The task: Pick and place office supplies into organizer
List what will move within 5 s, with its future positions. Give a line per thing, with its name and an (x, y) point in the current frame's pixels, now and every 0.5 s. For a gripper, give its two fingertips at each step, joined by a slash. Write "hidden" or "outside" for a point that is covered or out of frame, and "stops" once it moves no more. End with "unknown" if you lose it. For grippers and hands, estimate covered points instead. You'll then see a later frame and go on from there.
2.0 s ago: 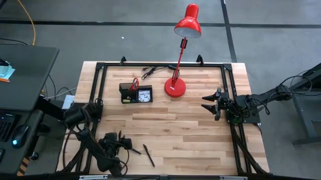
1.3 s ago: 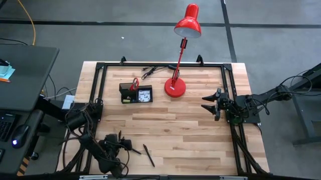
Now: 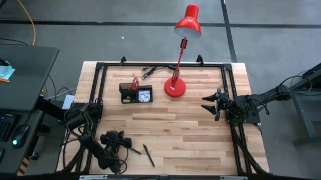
black pen: (119, 141) (120, 139) (124, 138) (125, 138) (126, 138) (126, 138) hidden (126, 138) stops
robot's left gripper: (123, 132)/(123, 132) (123, 131)/(123, 132) (125, 127)/(125, 127) (124, 135)/(125, 136) (121, 143)/(126, 148) (127, 135)/(132, 141) (130, 131)/(134, 136) (124, 138)/(129, 143) (126, 131)/(132, 136) stops

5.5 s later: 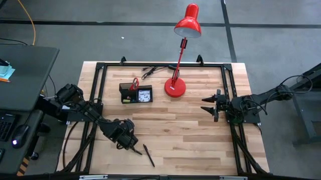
black pen: (126, 138) (127, 138) hidden (128, 123) (122, 105) (121, 89) (122, 80) (124, 79) (124, 81) (122, 83) (125, 88)
robot's left gripper: (128, 130)/(132, 134) (133, 133)/(133, 133) (134, 128)/(135, 129) (134, 121)/(135, 122) (127, 101)/(127, 101) (124, 84)/(124, 84) (124, 74)/(124, 74) (125, 72)/(126, 72) (124, 75)/(125, 75) (121, 77)/(121, 77) (120, 79)/(126, 79)

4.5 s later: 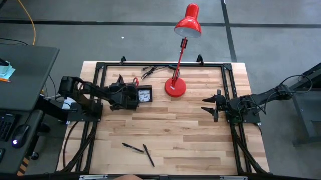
black pen: (122, 83) (125, 88) stops
robot's left gripper: (121, 77)/(121, 77) (120, 79)/(126, 79) (122, 80)/(128, 80) (134, 104)/(139, 110) (131, 130)/(131, 137) (127, 140)/(126, 146) (125, 141)/(124, 148) (124, 141)/(123, 148) (126, 139)/(125, 146) (126, 140)/(125, 145) (126, 143)/(126, 144)

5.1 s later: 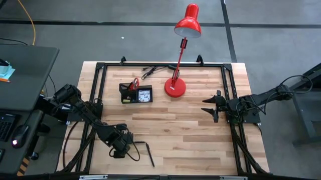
black pen: (134, 142) (137, 141) (139, 140) (143, 139) (148, 139) (153, 135) (155, 134) (155, 134) (155, 134) (154, 133) (152, 132)
robot's left gripper: (126, 143)/(126, 144) (127, 141)/(127, 143) (130, 140)/(130, 141) (136, 141)/(136, 142) (143, 141)/(143, 142) (149, 137)/(149, 138) (150, 136)/(150, 138) (150, 136)/(151, 138) (151, 136)/(151, 137) (150, 133)/(150, 135) (147, 133)/(147, 134)
robot's right gripper: (201, 108)/(202, 101) (200, 103)/(201, 98) (200, 101)/(202, 96) (195, 111)/(196, 105) (186, 122)/(186, 115) (173, 136)/(171, 128) (161, 139)/(159, 131) (160, 139)/(158, 131) (159, 136)/(159, 134) (159, 133)/(158, 132) (158, 132)/(158, 131)

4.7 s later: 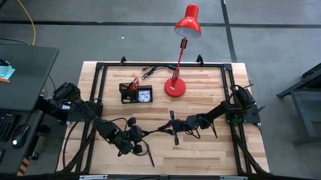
black pen: (153, 132) (152, 132) (152, 133) (153, 129) (152, 123) (144, 106) (135, 89) (131, 87) (130, 89) (125, 88) (125, 88)
robot's left gripper: (148, 132)/(149, 133) (147, 133)/(147, 134) (145, 133)/(146, 136) (143, 128)/(145, 136) (125, 121)/(130, 132) (116, 121)/(120, 133) (115, 120)/(119, 133) (115, 121)/(119, 132) (115, 121)/(118, 133) stops
robot's right gripper: (158, 132)/(158, 131) (158, 132)/(158, 131) (158, 132)/(158, 132) (158, 131)/(158, 131) (157, 125)/(157, 125) (145, 115)/(145, 115) (139, 87)/(139, 86) (133, 84)/(133, 83) (131, 88)/(131, 87) (129, 91)/(129, 87) (134, 103)/(133, 99)

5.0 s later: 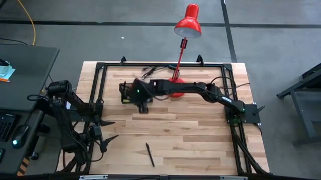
robot's left gripper: (115, 123)/(118, 135) (116, 125)/(119, 138) (116, 127)/(119, 139) (116, 124)/(119, 136) (118, 129)/(118, 142) (117, 144)/(110, 156) (111, 139)/(101, 150) stops
robot's right gripper: (134, 103)/(133, 99) (148, 126)/(149, 122) (143, 134)/(146, 130) (144, 143)/(147, 141) (145, 143)/(149, 140) (146, 142)/(150, 139) (146, 145)/(150, 143) (147, 146)/(150, 143) (145, 147)/(149, 145) (148, 146)/(149, 146) (145, 146)/(146, 146)

